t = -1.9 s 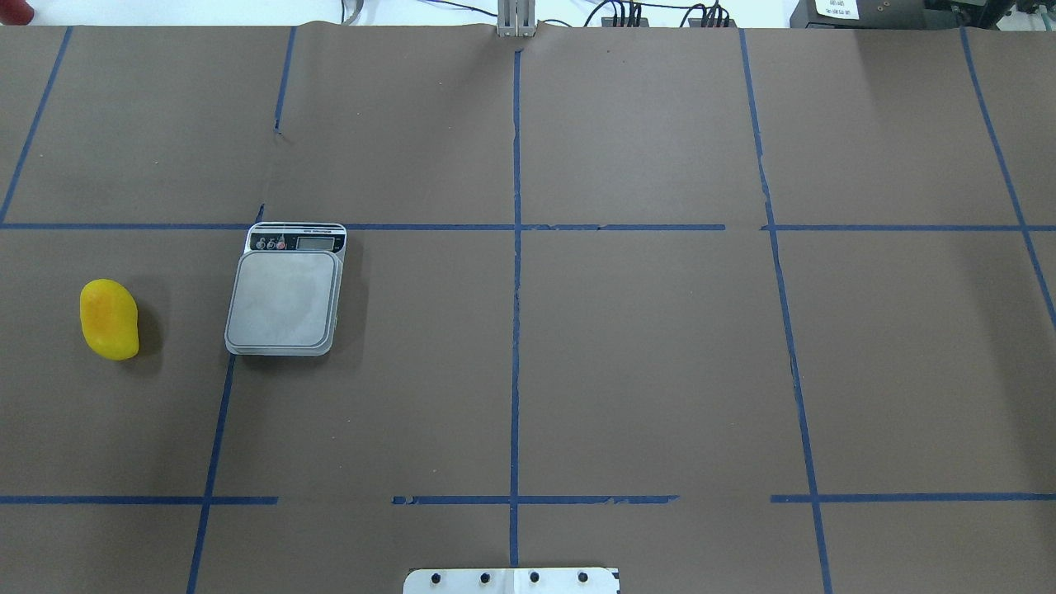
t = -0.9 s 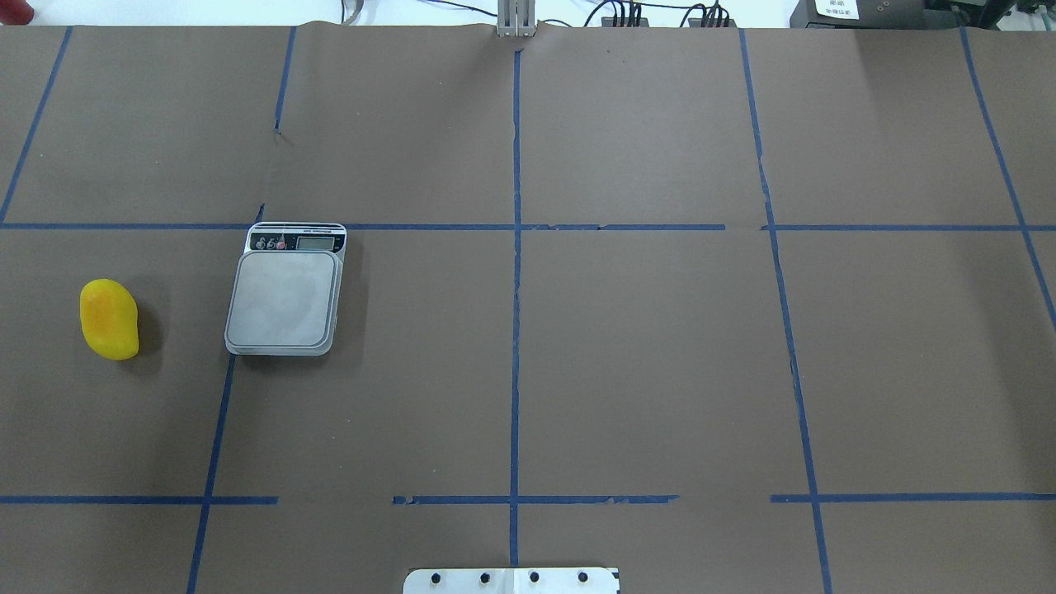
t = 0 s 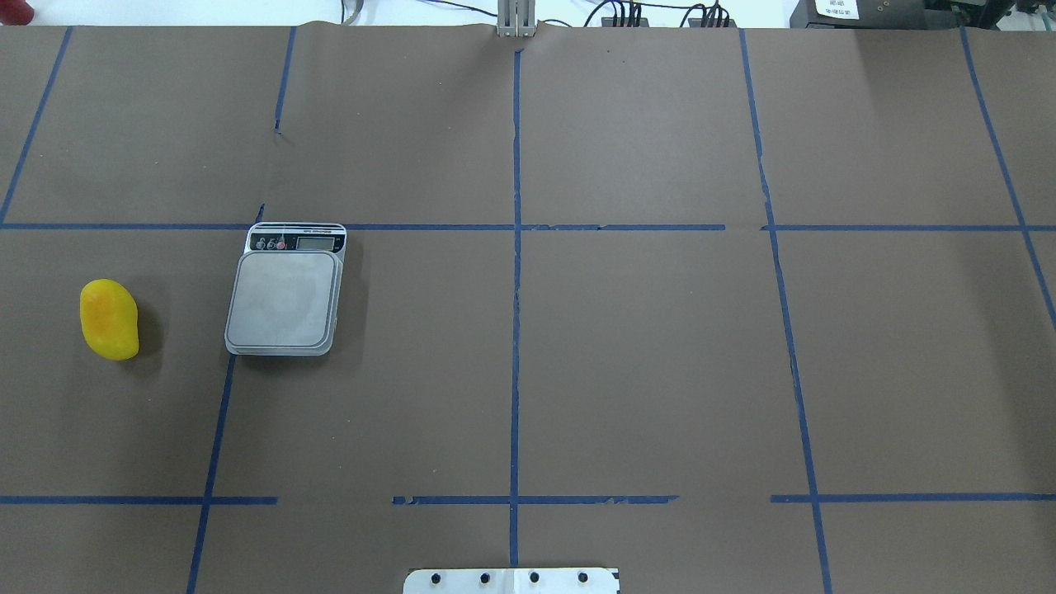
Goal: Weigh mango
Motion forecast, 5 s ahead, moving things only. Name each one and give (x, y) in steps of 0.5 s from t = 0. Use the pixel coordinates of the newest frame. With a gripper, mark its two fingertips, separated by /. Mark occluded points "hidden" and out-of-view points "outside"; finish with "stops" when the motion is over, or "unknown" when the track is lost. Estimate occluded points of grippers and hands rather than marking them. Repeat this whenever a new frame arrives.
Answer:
yellow mango: (109, 318) (109, 318) (109, 318) (109, 318) (110, 322) (191, 265) (221, 274) (252, 282) (269, 288) stops
robot's left gripper: outside outside/(58, 265) (58, 310)/(122, 295) (80, 322)/(142, 309) (104, 322)/(148, 313) (181, 264)/(223, 258) (239, 279)/(280, 276) (256, 292)/(297, 290) (243, 287)/(305, 285) (114, 222)/(182, 223) outside

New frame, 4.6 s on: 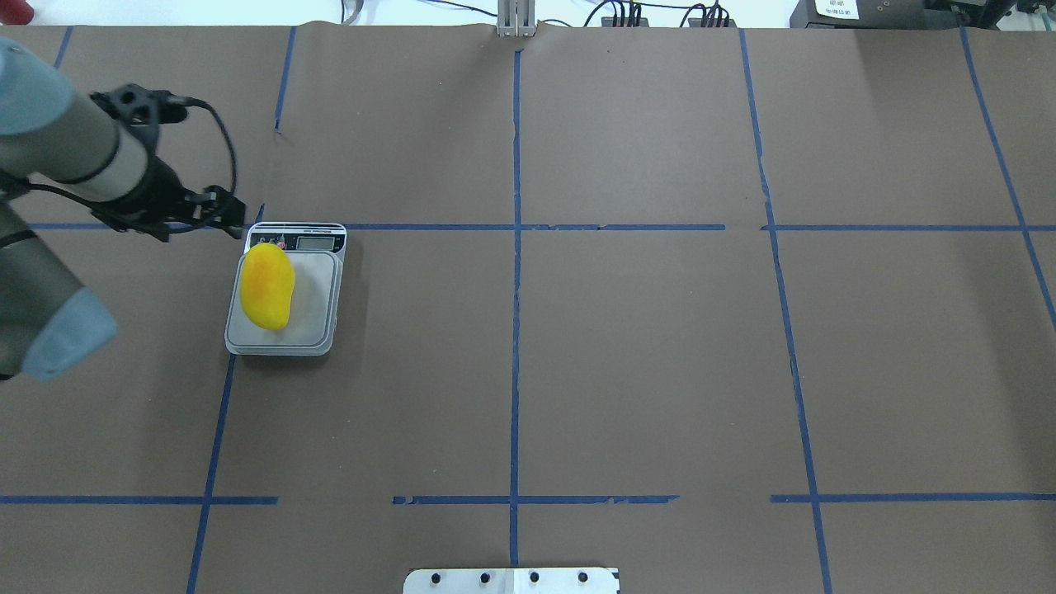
robot's left gripper: (49, 209)/(119, 214) outside outside outside outside outside stops

